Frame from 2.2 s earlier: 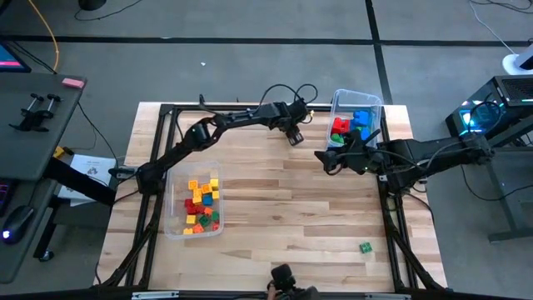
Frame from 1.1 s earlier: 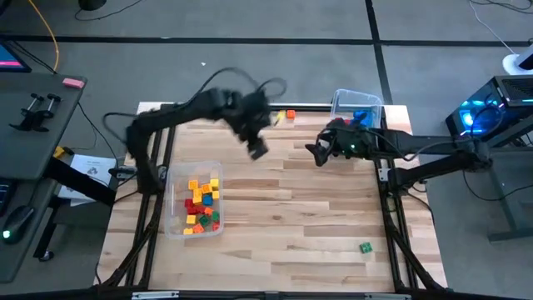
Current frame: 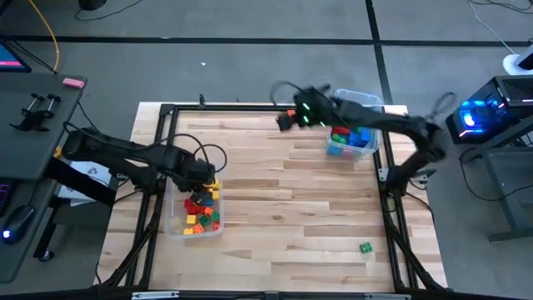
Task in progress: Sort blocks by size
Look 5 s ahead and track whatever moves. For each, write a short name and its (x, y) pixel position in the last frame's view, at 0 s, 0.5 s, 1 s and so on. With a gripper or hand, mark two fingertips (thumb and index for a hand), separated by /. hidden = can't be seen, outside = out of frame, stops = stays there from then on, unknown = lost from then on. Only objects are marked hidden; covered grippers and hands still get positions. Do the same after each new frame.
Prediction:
small orange block: (291, 114) (291, 114) (286, 126) (281, 140) (278, 167) (275, 184) (274, 185) hidden (277, 182) (278, 183) hidden
robot's left gripper: (190, 189)/(200, 198) (197, 175)/(207, 181) (197, 173)/(207, 179) (197, 172)/(206, 180) (196, 171)/(204, 179) (205, 169)/(213, 176) (205, 137)/(209, 147) (195, 130)/(199, 140) (192, 126)/(197, 135) (191, 123)/(197, 131) (191, 122)/(197, 130)
robot's right gripper: (277, 122)/(290, 119) (289, 111)/(290, 111) (291, 112)/(292, 112) (280, 141)/(280, 141) (276, 178)/(276, 178) (278, 177)/(278, 176) (274, 191)/(271, 178) (279, 184)/(277, 170) (278, 189)/(276, 175) (275, 194)/(273, 179) (278, 195)/(274, 181)

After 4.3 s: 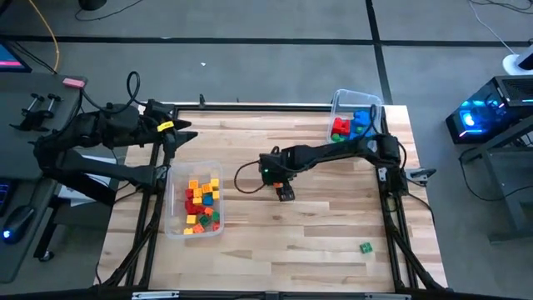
small orange block: (278, 183) hidden hidden hidden hidden (210, 192) (212, 197) stops
small green block: (366, 247) (366, 247) (366, 247) (366, 247) (366, 247) (366, 247) (366, 247) hidden hidden hidden (255, 195)
robot's left gripper: (192, 124)/(197, 132) (191, 122)/(197, 130) (190, 120)/(197, 128) (188, 90)/(193, 103) (189, 92)/(194, 103) (201, 101)/(204, 108) (228, 123)/(231, 135) (228, 123)/(231, 137) (228, 123)/(231, 136) (228, 124)/(231, 136) (207, 124)/(205, 137)
robot's right gripper: (278, 192)/(276, 177) (275, 195)/(272, 180) (277, 190)/(276, 184) (232, 159)/(232, 151) (201, 185)/(202, 176) (219, 189)/(221, 167) (322, 228)/(324, 208) (369, 262)/(361, 240) (371, 260)/(367, 239) (368, 253)/(365, 241) (304, 229)/(303, 220)

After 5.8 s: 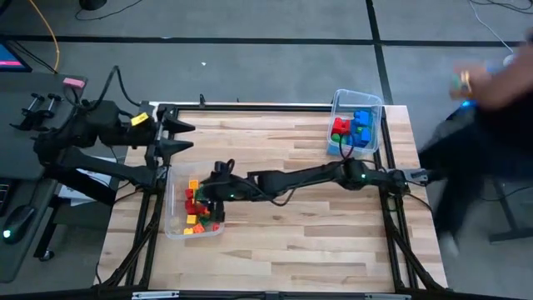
small red block: (189, 193) (189, 193) (189, 193) (189, 202) (190, 208) stops
small orange block: hidden (215, 190) (215, 190) (216, 198) (217, 206) stops
small green block: (200, 194) (201, 219) (201, 219) (201, 225) (200, 231) stops
clear plastic bin of small blocks: (194, 200) (194, 200) (194, 200) (194, 211) (193, 218) stops
human hand on the right: (458, 83)/(451, 93) (419, 2)/(415, 7) outside outside outside outside outside outside outside outside outside
robot's left gripper: (196, 129)/(194, 143) (200, 127)/(201, 142) (211, 145)/(212, 149) (210, 162)/(210, 162) (221, 179)/(221, 179) (211, 151)/(211, 151) (204, 157)/(204, 157) stops
robot's right gripper: (198, 198)/(200, 184) (225, 172)/(229, 160) (285, 151)/(285, 151) (313, 150)/(313, 150) (339, 162)/(339, 162) (332, 166)/(332, 166) (335, 167)/(335, 167) (317, 179)/(317, 179) (327, 164)/(327, 164) (326, 175)/(326, 175) (336, 166)/(336, 166)

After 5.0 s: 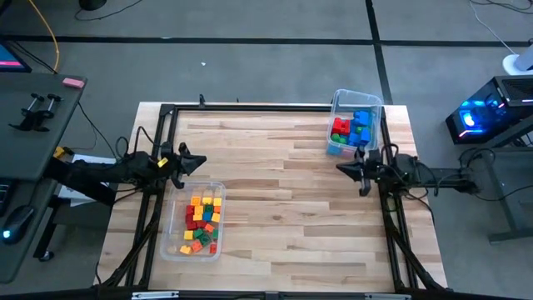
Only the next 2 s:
human hand on the left: outside outside (3, 276)/(17, 277) (2, 250)/(17, 246) (1, 225)/(17, 215)

